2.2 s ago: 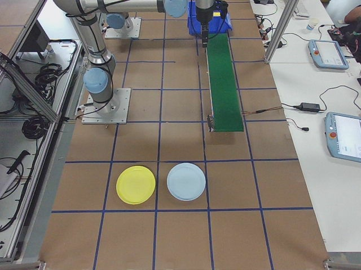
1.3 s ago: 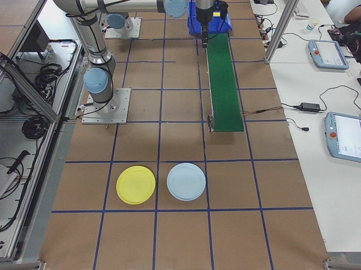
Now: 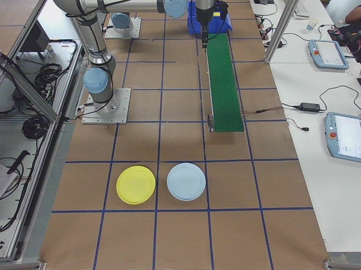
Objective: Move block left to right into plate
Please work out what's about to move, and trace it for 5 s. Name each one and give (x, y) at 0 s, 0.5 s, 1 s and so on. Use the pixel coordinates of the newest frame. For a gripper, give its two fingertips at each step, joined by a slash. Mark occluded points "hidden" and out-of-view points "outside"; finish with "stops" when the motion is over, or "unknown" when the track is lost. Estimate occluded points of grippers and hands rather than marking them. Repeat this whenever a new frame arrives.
purple block: hidden hidden hidden hidden hidden (216, 23) (216, 27) (216, 33) (215, 37) (216, 40) (216, 43)
right gripper: (204, 15)/(204, 11) (204, 17)/(204, 13) (205, 16)/(205, 12) (205, 13)/(205, 8) (206, 9)/(206, 5) (215, 21)/(215, 16) (217, 28)/(217, 24) (217, 34)/(217, 29) (217, 28)/(217, 23) (218, 22)/(218, 17) (218, 19)/(218, 14)

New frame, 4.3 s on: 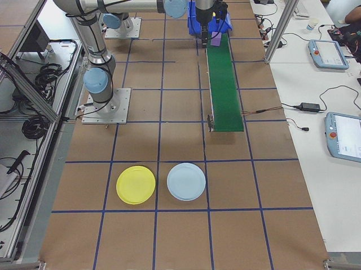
purple block: (215, 39) (216, 42) (217, 45) (217, 48) (218, 52) (218, 55) (219, 59) (219, 62) (220, 66) (221, 70) (221, 73)
left gripper: (204, 48)/(204, 44) (204, 48)/(204, 44) (204, 48)/(204, 44) (204, 48)/(204, 44) (204, 48)/(204, 44) (204, 48)/(204, 44) (207, 48)/(207, 44) (213, 48)/(213, 43) (218, 60)/(218, 54) (223, 75)/(223, 69) (228, 89)/(227, 82)
right gripper: (218, 23)/(218, 18) (218, 20)/(218, 15) (218, 17)/(218, 12) (218, 14)/(218, 9) (217, 13)/(217, 9) (216, 13)/(216, 8) (217, 15)/(217, 11) (218, 21)/(218, 16) (217, 24)/(217, 19) (217, 27)/(217, 22) (216, 29)/(216, 25)

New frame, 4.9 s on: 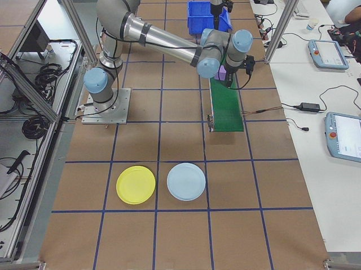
purple block: (221, 73) (221, 77) (222, 81) (222, 85) (222, 89) (223, 93) (223, 97) (224, 100) (224, 101) (223, 103) (223, 111)
yellow block: hidden hidden hidden (218, 49) (218, 52) (219, 55) (220, 59) (220, 62) hidden hidden hidden
left gripper: (228, 87)/(227, 80) (227, 94)/(226, 87) (226, 101)/(225, 93) (225, 106)/(224, 97) (225, 106)/(224, 97) (225, 106)/(224, 97) (225, 106)/(225, 98) (226, 107)/(225, 99) (226, 106)/(225, 99) (225, 108)/(225, 101) (225, 115)/(225, 108)

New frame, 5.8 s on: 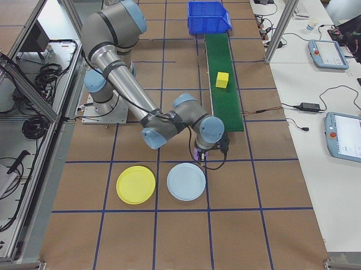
purple block: (201, 154) hidden hidden hidden (177, 183) stops
yellow block: (222, 80) (223, 84) hidden hidden hidden hidden hidden (225, 110) (223, 111) (220, 113) (204, 125)
left gripper: (202, 160)/(202, 151) (184, 184)/(184, 172) (185, 183)/(185, 170) (201, 161)/(201, 149) (217, 138)/(216, 128) (223, 128)/(223, 119) (225, 124)/(225, 114) (227, 119)/(227, 110) (226, 119)/(225, 110) (223, 119)/(223, 111) (207, 132)/(206, 123)

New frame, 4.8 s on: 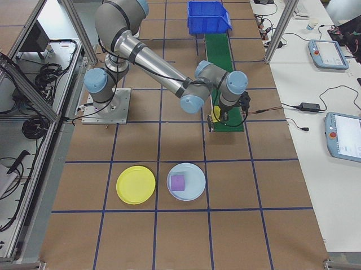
yellow block: (219, 114) (189, 138) (159, 162) (132, 184) stops
left gripper: (222, 120)/(222, 111) (190, 145)/(190, 135) (158, 170)/(158, 159) (131, 192)/(132, 179) (143, 185)/(144, 174) (156, 178)/(156, 169) (168, 162)/(168, 155) (178, 117)/(178, 111) (188, 72)/(188, 67) (194, 42)/(194, 37) (196, 40)/(196, 35)

